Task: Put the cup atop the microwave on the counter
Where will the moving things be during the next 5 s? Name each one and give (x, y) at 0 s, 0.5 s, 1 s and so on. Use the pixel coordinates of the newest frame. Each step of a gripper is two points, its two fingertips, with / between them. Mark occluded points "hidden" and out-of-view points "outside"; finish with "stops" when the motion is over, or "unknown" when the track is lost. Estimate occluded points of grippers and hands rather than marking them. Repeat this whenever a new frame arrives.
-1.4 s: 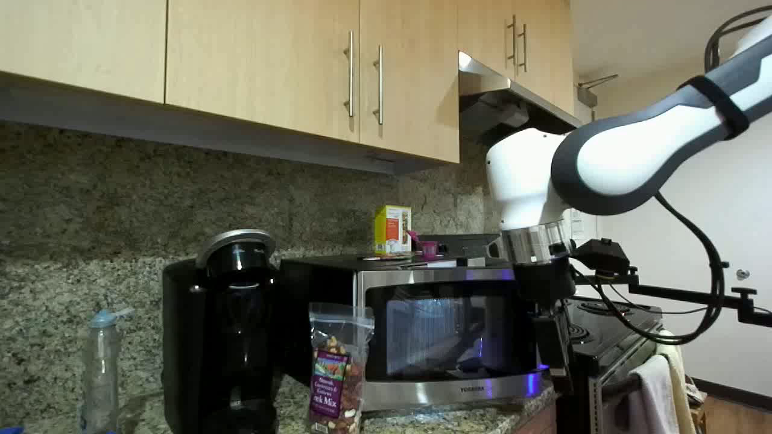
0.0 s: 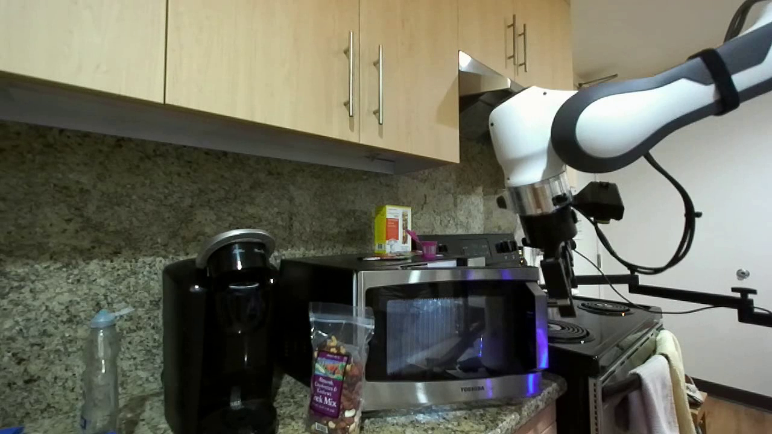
gripper: (571, 290)/(568, 317) (538, 200)/(534, 224) (522, 179)/(515, 200) (515, 167)/(507, 187) (463, 135)/(461, 154) (417, 171)/(422, 185) (418, 202)/(425, 215) (424, 223)/(431, 236) (428, 233)/(432, 247) (426, 238)/(428, 252) (424, 242)/(424, 249)

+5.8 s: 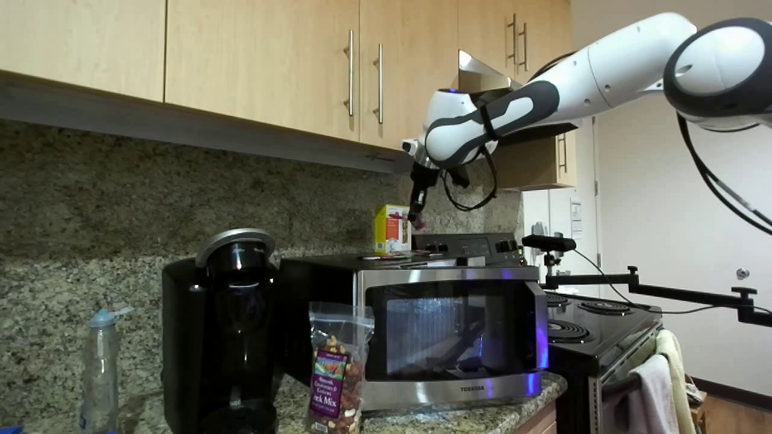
pink measuring cup: (411, 221) (377, 193) (342, 171) (291, 187) (238, 210) (200, 245) (171, 282) (173, 341) (182, 411) hidden hidden
gripper: (411, 219)/(411, 221) (364, 170)/(364, 172) (340, 163)/(341, 165) (324, 169)/(325, 171) (244, 205)/(244, 207) (183, 245)/(182, 247) (177, 265)/(176, 267) (168, 347)/(166, 350) (185, 413)/(182, 417) outside outside

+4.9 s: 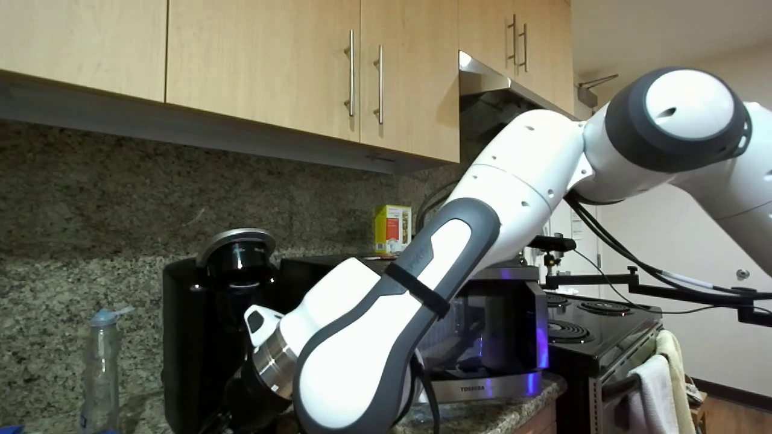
gripper: outside outside (228, 413)/outside (284, 375)/(257, 423) (312, 356)/(288, 394) (422, 418)/outside outside outside outside outside outside

